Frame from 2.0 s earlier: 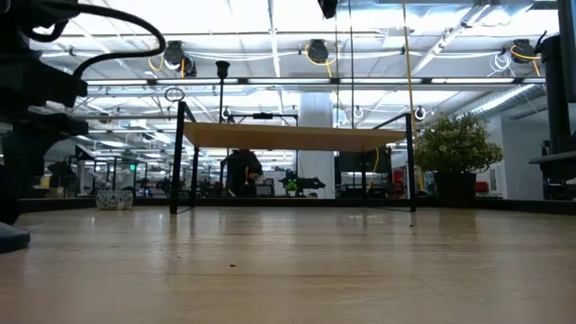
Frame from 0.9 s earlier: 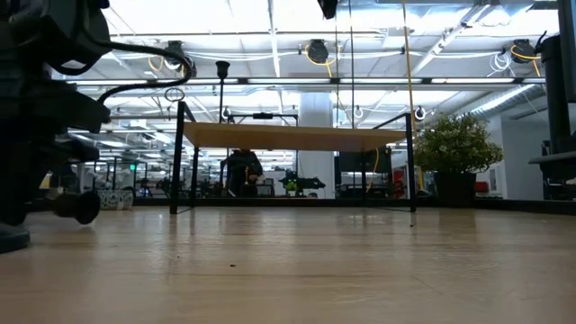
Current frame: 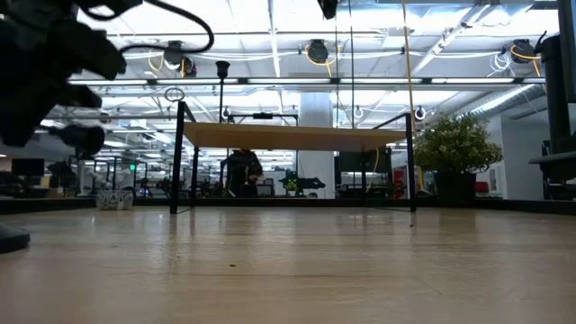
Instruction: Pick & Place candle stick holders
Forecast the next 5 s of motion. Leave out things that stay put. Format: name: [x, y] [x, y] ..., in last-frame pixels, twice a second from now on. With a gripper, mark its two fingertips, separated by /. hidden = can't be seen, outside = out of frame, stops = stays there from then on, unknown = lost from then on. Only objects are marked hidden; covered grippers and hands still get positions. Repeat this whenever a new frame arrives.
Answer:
black candlestick holder: [49, 133] [69, 39] hidden hidden hidden hidden hidden [275, 1] [264, 5] [271, 8] [274, 15]
robot's left gripper: [8, 145]/[6, 145] [81, 63]/[80, 62] outside outside outside outside outside outside outside outside [209, 22]/[210, 20]

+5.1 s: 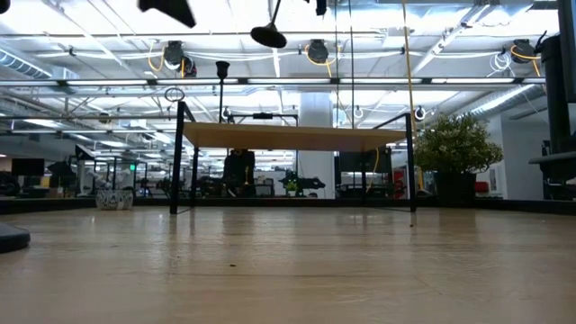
black candlestick holder: [274, 16] [264, 39] [254, 77] [257, 82] [255, 87] stops
robot's left gripper: [192, 27]/[194, 26] [144, 43]/[146, 41] [136, 54]/[138, 52] [137, 53]/[139, 52] [137, 53]/[139, 51] [137, 53]/[139, 51] [137, 53]/[139, 51] [138, 53]/[139, 51] [135, 40]/[135, 35] outside outside
robot's right gripper: outside [258, 18]/[259, 19] [246, 54]/[246, 55] [247, 66]/[248, 67] [243, 80]/[244, 80] [242, 81]/[244, 82] [240, 80]/[245, 83] [250, 79]/[260, 86] [296, 79]/[302, 82] [326, 74]/[327, 74] [355, 64]/[355, 64]

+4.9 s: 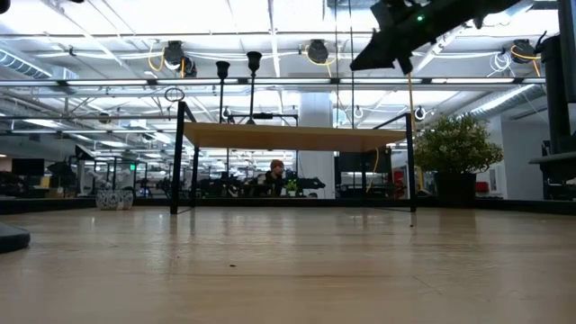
black candlestick holder: [11, 238] [11, 238] [11, 238] [11, 238] [11, 238] [12, 234] [71, 165] [146, 80] [196, 32] [208, 39] [220, 46]
robot's left gripper: outside outside outside outside outside outside outside outside outside [204, 6]/[205, 4] [204, 17]/[204, 16]
robot's right gripper: [350, 67]/[350, 67] [370, 51]/[370, 51] [372, 50]/[372, 51] [372, 51]/[372, 51] [372, 51]/[372, 51] [372, 51]/[372, 51] [372, 51]/[372, 51] [372, 51]/[372, 51] [372, 51]/[372, 51] [372, 51]/[372, 51] [363, 35]/[363, 35]

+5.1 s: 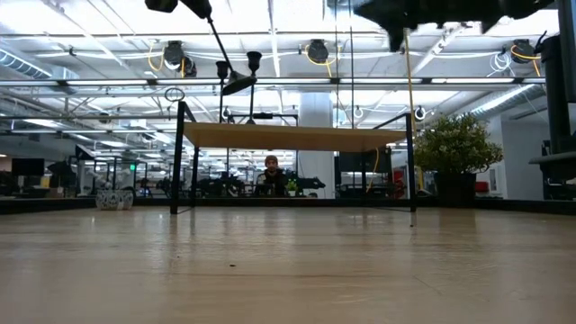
black candlestick holder: [222, 48] [225, 44] [229, 40] [239, 42] [250, 40] [253, 40] [253, 40] [252, 39] [253, 31] [252, 17] [251, 10]
robot's left gripper: [204, 17]/[204, 16] [204, 13]/[205, 12] [205, 1]/outside [215, 0]/outside outside outside outside outside outside outside outside
robot's right gripper: [353, 10]/[352, 10] outside [242, 3]/[245, 12] [232, 9]/[236, 20] [233, 18]/[237, 28] [237, 33]/[238, 34] [237, 33]/[238, 34] [237, 33]/[238, 34] [237, 13]/[237, 14] outside outside

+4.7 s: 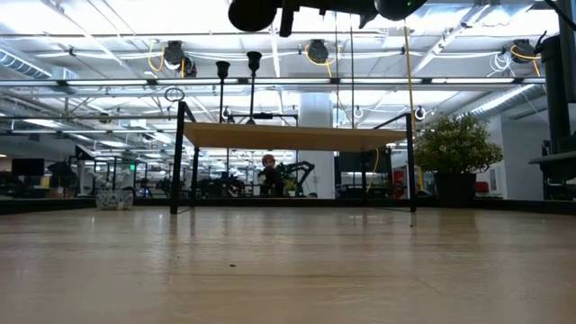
black candlestick holder: [251, 11] [250, 9] [241, 8] [217, 18] [220, 29] [227, 50] [219, 71] [217, 82] stops
robot's left gripper: outside outside outside outside [234, 3]/[235, 3] [233, 31]/[234, 31] [225, 52]/[226, 52] [220, 71]/[221, 70] [223, 77]/[225, 76] [221, 79]/[228, 77] [213, 71]/[227, 67]
robot's right gripper: outside outside outside outside [257, 27]/[258, 40] [315, 29]/[315, 36] [369, 7]/[367, 13] [379, 3]/[377, 9] stops

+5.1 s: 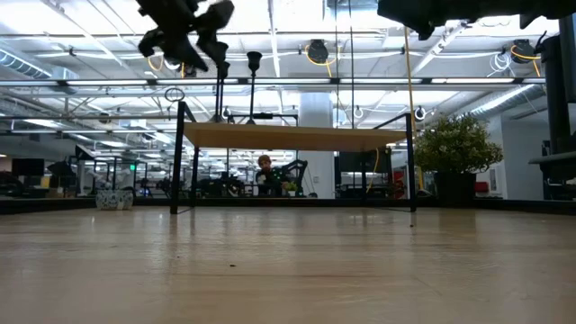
robot's left gripper: [211, 69]/[226, 65] [165, 66]/[178, 55] [117, 98]/[134, 96] [115, 113]/[130, 114] [110, 114]/[129, 116] [87, 142]/[125, 142] [100, 158]/[141, 154] [103, 164]/[144, 161] [100, 188]/[143, 189] [99, 199]/[142, 200] [100, 211]/[143, 212]

